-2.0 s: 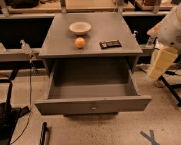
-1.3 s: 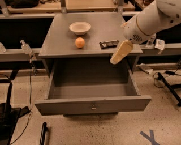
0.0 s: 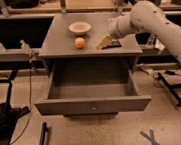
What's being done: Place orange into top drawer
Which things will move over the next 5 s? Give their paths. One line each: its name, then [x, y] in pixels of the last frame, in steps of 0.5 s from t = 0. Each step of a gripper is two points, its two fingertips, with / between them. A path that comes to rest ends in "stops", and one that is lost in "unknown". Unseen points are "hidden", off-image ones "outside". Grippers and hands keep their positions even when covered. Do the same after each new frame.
orange: [80, 43] [80, 43] [80, 43] [80, 43] [80, 43] [80, 43] [81, 42] [83, 41] [87, 38] [91, 35] [92, 36]
robot gripper with yellow fingers: [97, 48]/[109, 20] [89, 46]/[106, 24] [84, 44]/[100, 24] [79, 44]/[94, 23] [76, 46]/[90, 26] [74, 47]/[87, 30] [76, 46]/[84, 34] [79, 43]/[84, 35] [83, 40]/[89, 33] [87, 39]/[92, 29] [87, 40]/[92, 30]

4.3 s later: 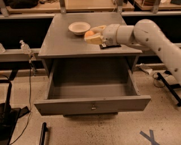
orange: [90, 36] [92, 35] [91, 38] [92, 53] [93, 69] [97, 79] [99, 85] [100, 87] stops
robot gripper with yellow fingers: [85, 39]/[91, 30] [88, 39]/[93, 29] [87, 42]/[92, 31] [89, 57]/[92, 47] [90, 73]/[92, 63] [94, 83]/[96, 73] [96, 89]/[98, 80] [97, 90]/[99, 81] [97, 91]/[99, 82] [97, 92]/[100, 81] [97, 94]/[102, 78]

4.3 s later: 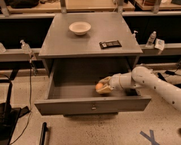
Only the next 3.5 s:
robot gripper with yellow fingers: [97, 91]/[99, 82] [97, 93]/[101, 79] [97, 96]/[103, 76] [97, 97]/[104, 73] [98, 96]/[105, 72] [99, 97]/[107, 71] [101, 94]/[110, 67] [103, 92]/[112, 64]

